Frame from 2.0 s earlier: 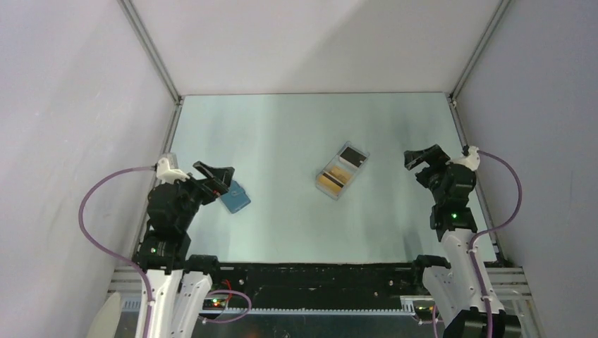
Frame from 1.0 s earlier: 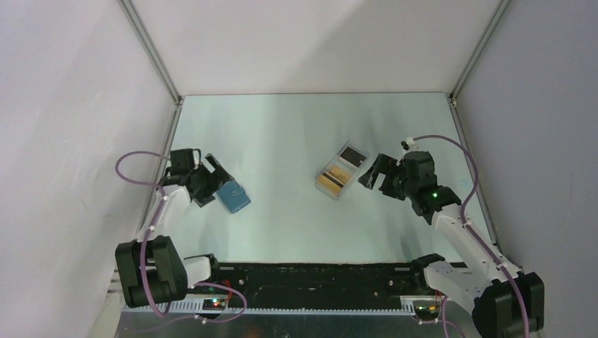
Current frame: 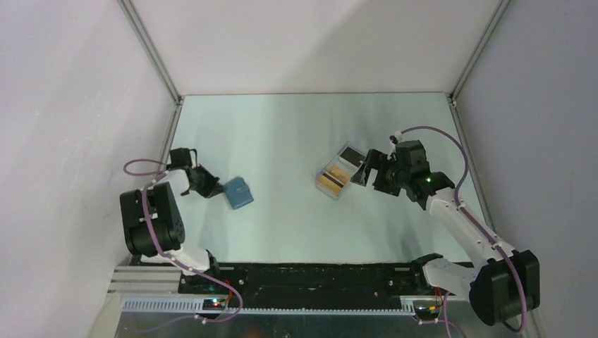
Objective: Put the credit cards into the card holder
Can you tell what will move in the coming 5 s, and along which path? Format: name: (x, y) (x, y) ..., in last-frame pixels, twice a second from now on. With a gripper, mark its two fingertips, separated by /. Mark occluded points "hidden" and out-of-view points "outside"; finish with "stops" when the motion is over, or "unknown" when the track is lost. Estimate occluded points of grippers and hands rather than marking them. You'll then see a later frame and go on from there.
blue card holder: (238, 192) (262, 184) (284, 186) (305, 188) (316, 181) (321, 181) (311, 167) (301, 164) (303, 174) (302, 177) (302, 179)
robot's left gripper: (225, 189)/(225, 189) (250, 173)/(250, 173) (287, 171)/(287, 171) (295, 172)/(299, 171) (294, 181)/(306, 180) (319, 195)/(321, 197) (311, 180)/(311, 180) (304, 178)/(304, 178) (304, 188)/(304, 188) (304, 191)/(304, 191) (303, 193)/(303, 193)
robot's right gripper: (352, 179)/(373, 186) (331, 188)/(350, 190) (307, 189)/(320, 192) (308, 176)/(308, 176) (319, 170)/(319, 170) (324, 168)/(324, 168) (325, 158)/(333, 162) (306, 178)/(326, 175) (305, 178)/(323, 174) (305, 180)/(321, 176) (310, 178)/(317, 176)

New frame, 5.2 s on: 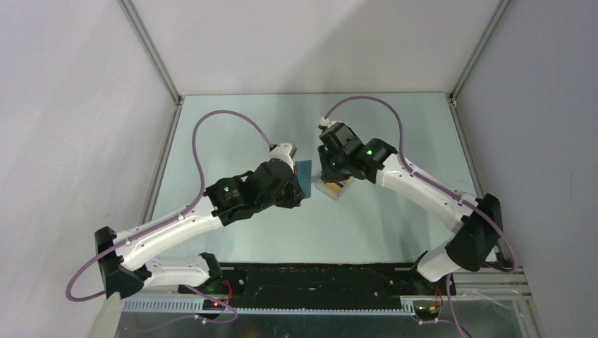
blue card holder: (302, 179) (297, 179) (299, 175) (303, 175) (310, 177) (315, 195) (320, 211) (325, 216) (325, 221) (332, 203) (327, 188)
robot's left gripper: (303, 193)/(303, 193) (295, 194)/(295, 194) (304, 188)/(304, 188) (308, 190)/(308, 190) (308, 190)/(308, 190) (277, 175)/(298, 179) (300, 179)/(311, 203) (315, 188)/(318, 216) (331, 192)/(331, 214) (327, 193)/(327, 193) (317, 182)/(317, 182)
robot's right gripper: (323, 177)/(328, 176) (338, 171)/(358, 171) (305, 185)/(320, 182) (313, 170)/(326, 168) (322, 169)/(322, 169) (337, 170)/(337, 170) (331, 192)/(331, 192) (333, 199)/(333, 199) (332, 200)/(332, 200) (336, 185)/(340, 175) (338, 187)/(347, 173)

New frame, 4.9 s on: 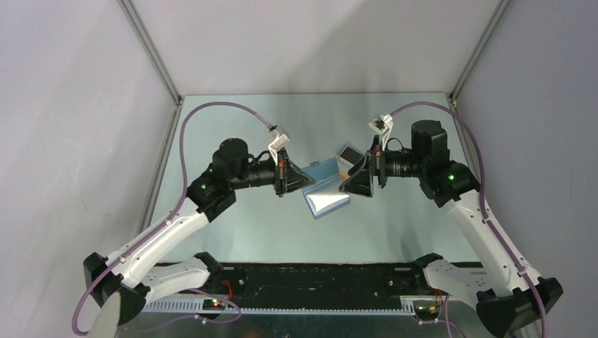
blue card holder: (325, 188) (331, 189) (327, 172) (329, 164) (329, 163) (326, 169) (323, 165) (323, 160) (322, 161) (320, 153) (320, 147)
robot's left gripper: (315, 180)/(315, 180) (319, 180)/(320, 181) (298, 167)/(310, 182) (302, 171)/(313, 185) (307, 169)/(316, 182) (312, 160)/(318, 172) (319, 166)/(321, 170) (320, 164)/(320, 164) (321, 162)/(321, 162) (308, 161)/(314, 163) (311, 165)/(317, 169)
robot's right gripper: (339, 186)/(348, 172) (328, 184)/(330, 180) (332, 172)/(332, 172) (333, 163)/(333, 163) (333, 161)/(333, 161) (330, 168)/(330, 168) (328, 164)/(328, 164) (345, 151)/(349, 151) (337, 167)/(338, 164) (325, 157)/(325, 157) (324, 153)/(324, 153)

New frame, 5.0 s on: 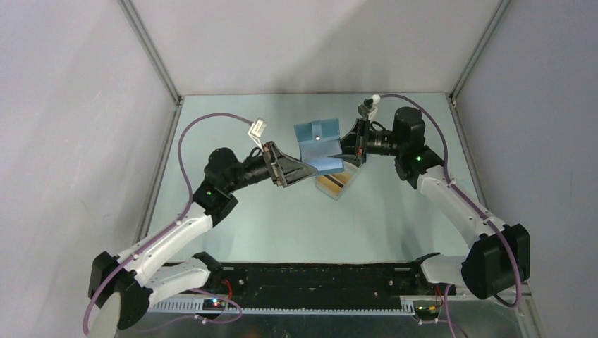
blue card holder: (320, 148) (320, 146) (316, 156) (313, 167) (312, 165) (316, 157) (310, 159) (305, 162) (295, 179) (295, 176) (295, 171)
robot's left gripper: (311, 165)/(317, 168) (313, 164)/(318, 169) (306, 153)/(316, 156) (295, 138)/(309, 140) (274, 148)/(287, 144) (280, 169)/(288, 161) (309, 160)/(310, 158) (294, 161)/(294, 161) (285, 186)/(285, 186) (285, 172)/(285, 172) (285, 169)/(285, 169)
robot's right gripper: (324, 153)/(324, 153) (323, 153)/(323, 153) (320, 157)/(320, 157) (319, 176)/(319, 176) (318, 173)/(318, 173) (322, 163)/(322, 163) (321, 161)/(321, 161) (326, 164)/(334, 174) (326, 185)/(338, 188) (309, 195)/(309, 195) (309, 178)/(309, 178)

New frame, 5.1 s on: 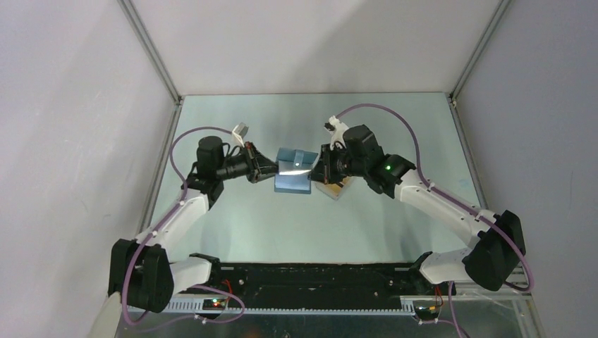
blue card holder: (295, 171) (293, 175) (291, 178) (292, 188) (291, 197) (290, 199) stops
clear plastic card tray: (342, 170) (342, 170) (342, 170) (342, 170) (342, 170) (342, 170) (342, 170) (343, 172) (347, 181) (351, 190) (351, 190)
gold credit card with black stripe: (330, 183) (330, 183) (330, 183) (330, 183) (330, 183) (330, 183) (330, 183) (330, 184) (332, 189) (333, 195) (334, 195)
robot's left gripper: (285, 169)/(285, 169) (285, 177)/(285, 177) (285, 179)/(285, 179) (286, 186)/(286, 186) (283, 199)/(283, 199) (276, 204)/(284, 199) (257, 199)/(275, 193) (250, 188)/(269, 183) (258, 191)/(278, 187) (266, 189)/(285, 184) (307, 194)/(324, 190)
robot's right gripper: (309, 177)/(309, 177) (301, 168)/(301, 168) (294, 174)/(294, 174) (298, 169)/(298, 169) (325, 160)/(330, 160) (340, 171)/(356, 171) (324, 184)/(342, 179) (327, 190)/(328, 189) (326, 201)/(327, 201) (326, 189)/(342, 186) (342, 191)/(353, 192)

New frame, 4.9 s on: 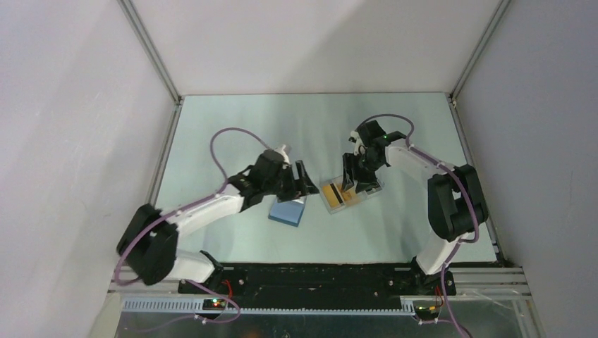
gold credit card with black stripe: (334, 195) (334, 195) (334, 195) (335, 194) (335, 192) (335, 192) (335, 192) (336, 194) (337, 189) (338, 181) (316, 204)
robot's left gripper: (300, 195)/(317, 190) (319, 194)/(328, 191) (324, 193)/(327, 192) (326, 192)/(328, 191) (327, 192)/(328, 191) (326, 192)/(328, 191) (326, 191)/(327, 190) (327, 190)/(328, 190) (320, 187)/(333, 184) (300, 156)/(322, 152) (272, 202)/(282, 201)
robot's right gripper: (343, 191)/(355, 191) (342, 195)/(347, 196) (342, 195)/(342, 195) (342, 194)/(342, 194) (338, 191)/(339, 191) (333, 190)/(336, 191) (330, 190)/(332, 191) (329, 197)/(333, 198) (335, 190)/(335, 190) (337, 183)/(337, 183) (314, 208)/(314, 208)

